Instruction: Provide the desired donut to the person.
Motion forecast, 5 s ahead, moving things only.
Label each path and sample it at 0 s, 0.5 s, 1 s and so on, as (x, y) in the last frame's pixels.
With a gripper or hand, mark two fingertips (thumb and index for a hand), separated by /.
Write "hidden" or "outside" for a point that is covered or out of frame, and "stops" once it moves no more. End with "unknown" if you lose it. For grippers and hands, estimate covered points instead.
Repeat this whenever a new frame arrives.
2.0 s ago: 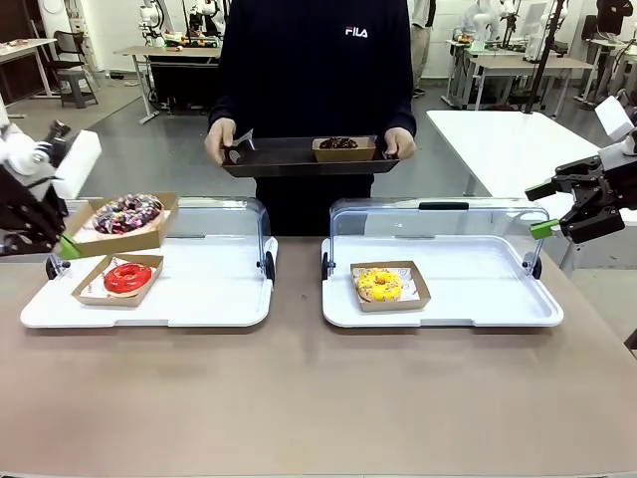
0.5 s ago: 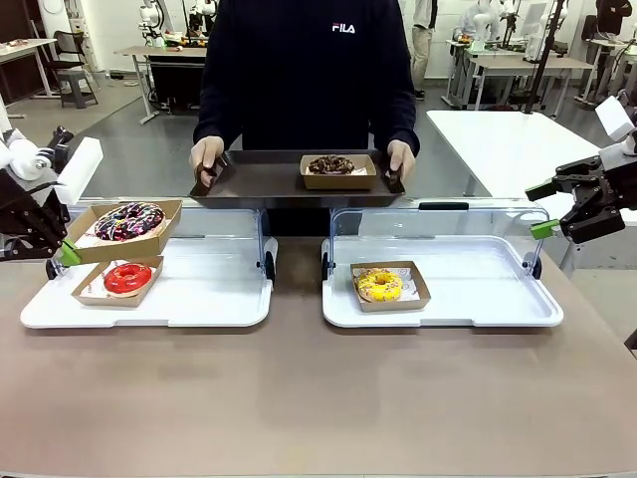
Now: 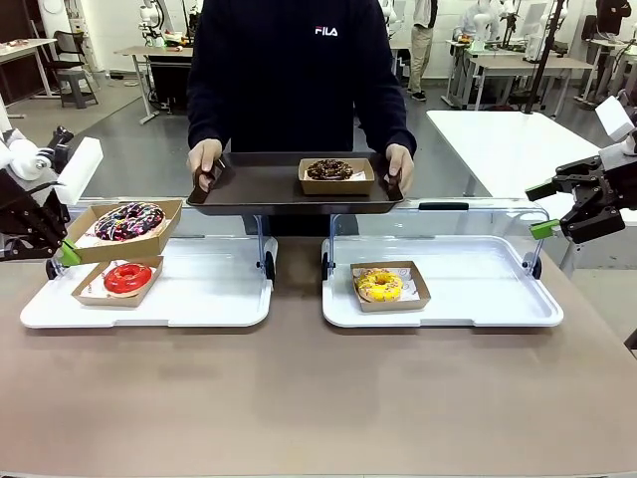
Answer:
rainbow sprinkle donut in paper box: (126, 230) (126, 230) (142, 209) (200, 168) (254, 162) (256, 173) (256, 178) (259, 184) (258, 185) (258, 185) (259, 176)
robot's left gripper: (75, 261)/(75, 260) (75, 261)/(75, 260) (81, 250)/(81, 250) (169, 173)/(169, 172) (236, 184)/(236, 184) (224, 183)/(224, 183) (225, 193)/(225, 192) (226, 202)/(231, 186) (228, 202)/(234, 183) (222, 202)/(232, 171) (219, 202)/(229, 172)

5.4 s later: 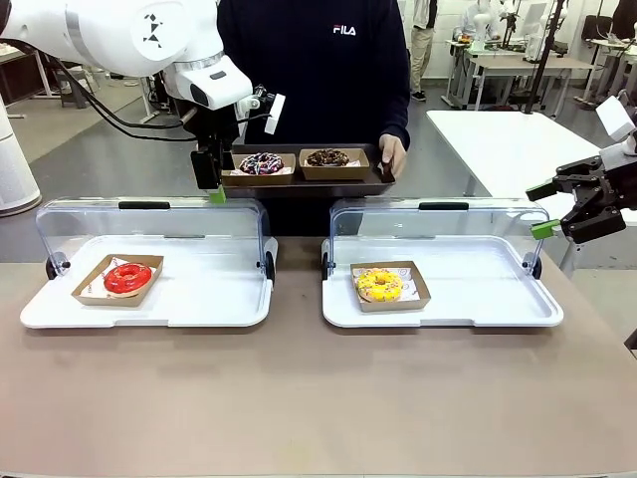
rainbow sprinkle donut in paper box: (260, 169) (267, 163) (306, 161) (388, 152) (487, 141) (526, 158) (548, 175) (551, 184) stops
chocolate donut in paper box: (333, 163) (332, 157) (359, 149) (413, 136) (470, 124) (496, 140) (517, 158) (526, 166) hidden (525, 168) (525, 168)
dark serving tray: (297, 170) (301, 164) (335, 159) (400, 148) (479, 137) (510, 153) (529, 171) (535, 180) stops
hand on the left: (211, 157)/(209, 177) (222, 151)/(219, 170) (255, 154)/(258, 172) (341, 153)/(351, 169) (466, 154)/(472, 164) (522, 169)/(525, 180) (556, 187)/(556, 199) (567, 198)/(562, 209) (541, 197)/(535, 208) (468, 191)/(466, 206) (444, 200)/(439, 215)
hand on the right: (385, 161)/(394, 176) (379, 155)/(388, 167) (400, 147)/(411, 152) (439, 127)/(448, 128) (470, 110)/(479, 110) (481, 123)/(488, 123) (489, 134)/(495, 134) outside outside outside outside
robot's left gripper: (220, 202)/(230, 171) (220, 202)/(230, 171) (211, 198)/(220, 168) (103, 211)/(117, 180) (70, 244)/(78, 211) (51, 244)/(56, 213) (46, 239)/(49, 209) stops

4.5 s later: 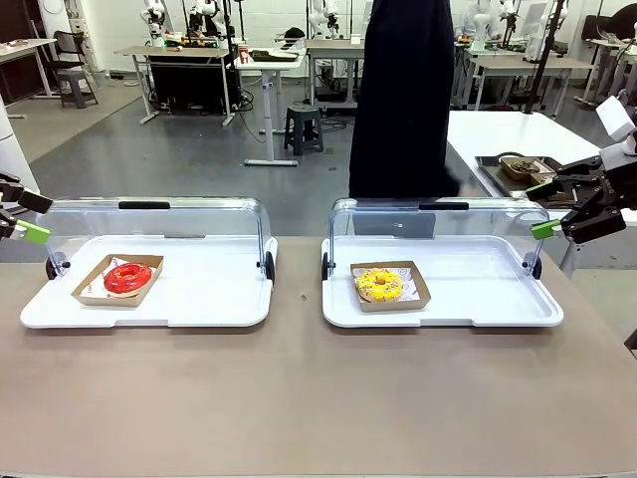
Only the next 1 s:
hand on the left: (468, 191)/(466, 206) (444, 200)/(439, 215) (421, 208)/(413, 224)

